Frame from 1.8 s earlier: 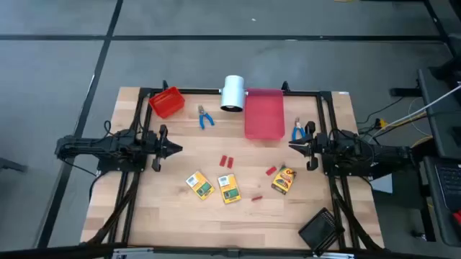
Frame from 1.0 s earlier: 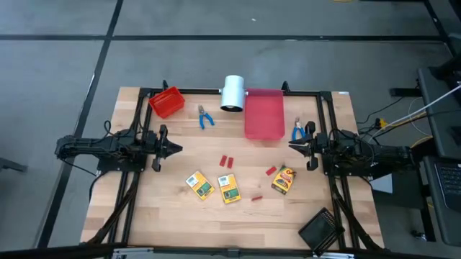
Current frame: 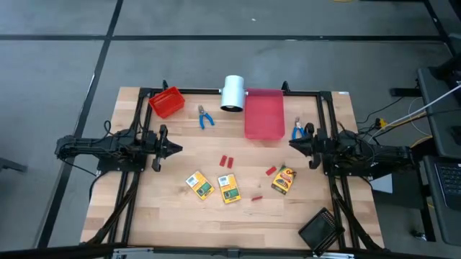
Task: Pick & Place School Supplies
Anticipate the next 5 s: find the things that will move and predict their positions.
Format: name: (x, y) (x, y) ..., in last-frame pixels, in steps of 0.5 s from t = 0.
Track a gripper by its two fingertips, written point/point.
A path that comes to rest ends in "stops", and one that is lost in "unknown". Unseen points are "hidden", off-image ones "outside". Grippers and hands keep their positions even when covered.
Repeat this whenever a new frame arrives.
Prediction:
robot's left gripper: (183, 149)/(183, 150) (183, 149)/(183, 150) (180, 134)/(180, 135) (160, 132)/(159, 133) (184, 144)/(185, 145) (186, 164)/(186, 166) (189, 191)/(187, 200) (207, 192)/(207, 199) (213, 200)/(214, 208) (209, 202)/(212, 208) (210, 195)/(214, 200)
robot's right gripper: (289, 144)/(289, 142) (288, 142)/(288, 142) (304, 128)/(302, 128) (307, 123)/(305, 123) (284, 162)/(283, 162) (287, 181)/(287, 181) (279, 174)/(279, 173) (273, 205)/(273, 203) (275, 213)/(274, 210) (276, 212)/(276, 210) (277, 210)/(277, 207)

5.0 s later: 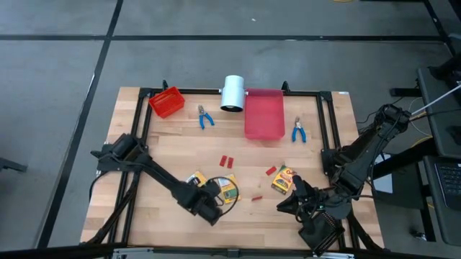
yellow crayon box: (200, 185) hidden hidden (220, 187) (223, 186) (226, 186) (229, 190) (231, 195) stops
robot's left gripper: (210, 195)/(214, 200) (205, 192)/(210, 196) (206, 193)/(211, 197) (206, 194)/(211, 199) (207, 194)/(211, 199) (210, 196)/(210, 196) (221, 199)/(221, 199) (236, 185)/(236, 185) (222, 194)/(223, 195) (215, 201)/(222, 202) (215, 198)/(220, 200)
robot's right gripper: (277, 210)/(277, 207) (278, 212)/(277, 209) (278, 213)/(277, 210) (278, 213)/(277, 210) (279, 215)/(279, 212) (279, 215)/(279, 212) (280, 214)/(280, 212) (281, 215)/(281, 212) (281, 217)/(280, 214) (280, 220)/(279, 217) (281, 222)/(280, 220)

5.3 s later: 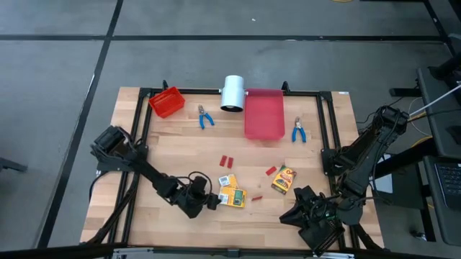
yellow crayon box: (232, 197) (234, 195) (236, 194) (237, 194) (239, 194) (236, 187) (231, 182) (221, 183) (223, 188) (225, 187) (221, 190)
robot's left gripper: (216, 200)/(221, 201) (222, 203)/(227, 204) (222, 198)/(228, 199) (224, 199)/(226, 199) (224, 199)/(224, 199) (223, 196)/(223, 196) (223, 187)/(223, 187) (218, 173)/(218, 173) (220, 175)/(221, 175) (226, 172)/(226, 172) (221, 181)/(221, 181)
robot's right gripper: (280, 221)/(279, 219) (281, 223)/(281, 221) (282, 224)/(281, 221) (282, 223)/(281, 220) (282, 222)/(281, 220) (282, 222)/(281, 220) (281, 221)/(281, 218) (281, 219)/(280, 216) (280, 217)/(280, 215) (267, 213)/(267, 210) (260, 210)/(259, 202)

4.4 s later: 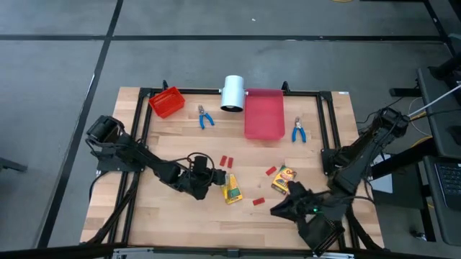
yellow crayon box: (225, 186) (222, 189) (218, 192) (218, 192) (218, 192) (218, 192) (218, 192) (218, 192) (217, 192) (217, 192) (217, 185)
robot's left gripper: (226, 173)/(226, 173) (224, 175)/(224, 175) (214, 191)/(214, 191) (209, 188)/(209, 188) (210, 186)/(210, 186) (211, 187)/(211, 187) (211, 187)/(211, 187) (211, 186)/(211, 186) (211, 186)/(211, 186) (212, 189)/(212, 189) (203, 190)/(207, 192)
robot's right gripper: (270, 213)/(270, 211) (261, 212)/(260, 205) (248, 204)/(249, 198) (237, 196)/(239, 192) (234, 188)/(238, 185) (226, 192)/(231, 188) (226, 186)/(231, 183) (224, 188)/(229, 184) (218, 192)/(222, 187) (219, 191)/(219, 190) (221, 185)/(222, 184)

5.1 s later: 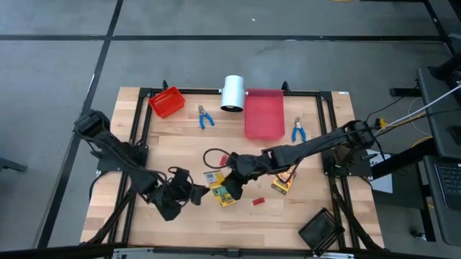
yellow crayon box: (217, 183) (217, 184) (214, 179) (201, 130) (182, 102) (170, 99) (164, 96) stops
robot's left gripper: (206, 187)/(210, 189) (222, 188)/(224, 189) (219, 189)/(219, 190) (210, 132)/(210, 132) (175, 101)/(176, 102) (164, 98)/(165, 99) (160, 96)/(160, 96) (159, 98)/(160, 99) (160, 97)/(162, 99) (160, 90)/(162, 92) (186, 102)/(187, 103)
robot's right gripper: (221, 184)/(222, 183) (224, 185)/(225, 184) (227, 180)/(230, 172) (253, 164)/(259, 155) (265, 166)/(270, 161) (267, 166)/(272, 162) (270, 166)/(275, 163) (271, 164)/(276, 161) (271, 164)/(275, 162) (270, 163)/(275, 161) (269, 168)/(273, 164)

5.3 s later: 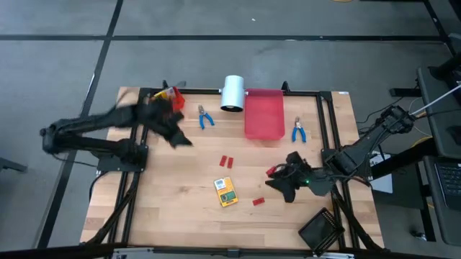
yellow crayon box: (226, 192) (226, 192) (226, 192) (226, 192) (226, 192) (225, 193) (224, 194) (222, 195) (225, 182) (227, 174) (227, 170)
robot's left gripper: (192, 145)/(193, 146) (208, 181)/(209, 184) (212, 201)/(212, 205) (205, 201)/(205, 202) (203, 202)/(203, 204) (203, 202)/(203, 204) (202, 202)/(203, 204) (204, 198)/(204, 199) (202, 183)/(203, 187) (219, 170)/(221, 181) (223, 169)/(224, 175)
robot's right gripper: (265, 183)/(269, 176) (258, 200)/(260, 195) (259, 211)/(257, 201) (242, 207)/(239, 201) (238, 203)/(236, 198) (236, 201)/(234, 196) (235, 198)/(234, 197) (232, 198)/(232, 198) (237, 186)/(237, 186) (239, 174)/(239, 174) (239, 171)/(239, 171)

